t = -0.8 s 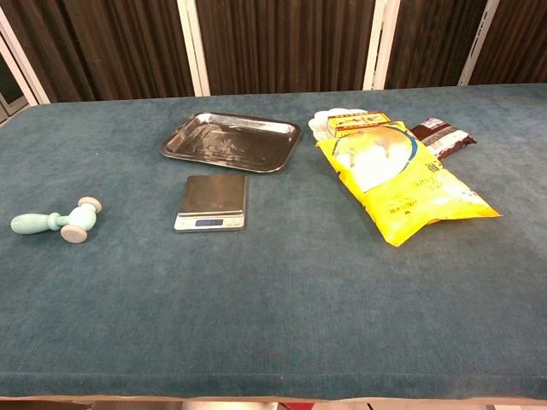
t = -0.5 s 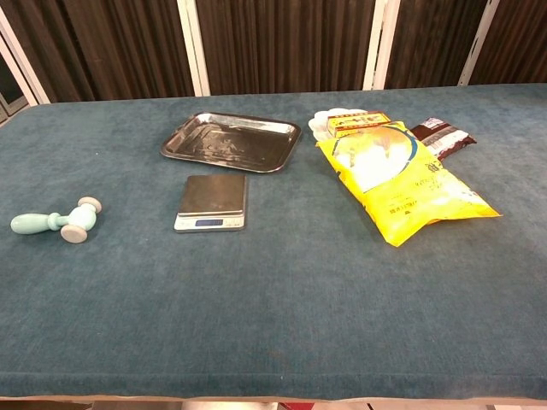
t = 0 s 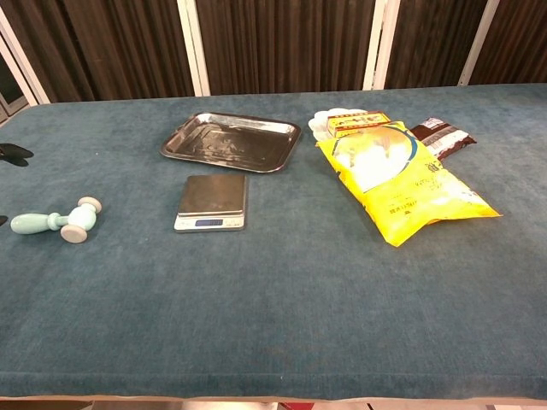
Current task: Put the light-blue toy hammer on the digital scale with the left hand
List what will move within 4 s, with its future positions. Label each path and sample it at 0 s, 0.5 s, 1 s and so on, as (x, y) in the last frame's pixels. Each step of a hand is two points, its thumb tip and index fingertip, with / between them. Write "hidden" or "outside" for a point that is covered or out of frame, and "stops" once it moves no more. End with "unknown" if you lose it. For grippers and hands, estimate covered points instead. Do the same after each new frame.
light-blue toy hammer: (61, 221) (61, 221) (55, 225) (83, 172) (135, 139) (192, 154) (203, 176) (206, 186) (204, 190)
left robot hand: (7, 219)/(27, 164) (37, 237)/(51, 201) (38, 233)/(39, 220) (68, 183)/(67, 169) (121, 151)/(118, 137) (177, 163)/(171, 150) (188, 183)/(181, 170) (193, 187)/(191, 167) (171, 163)/(175, 127)

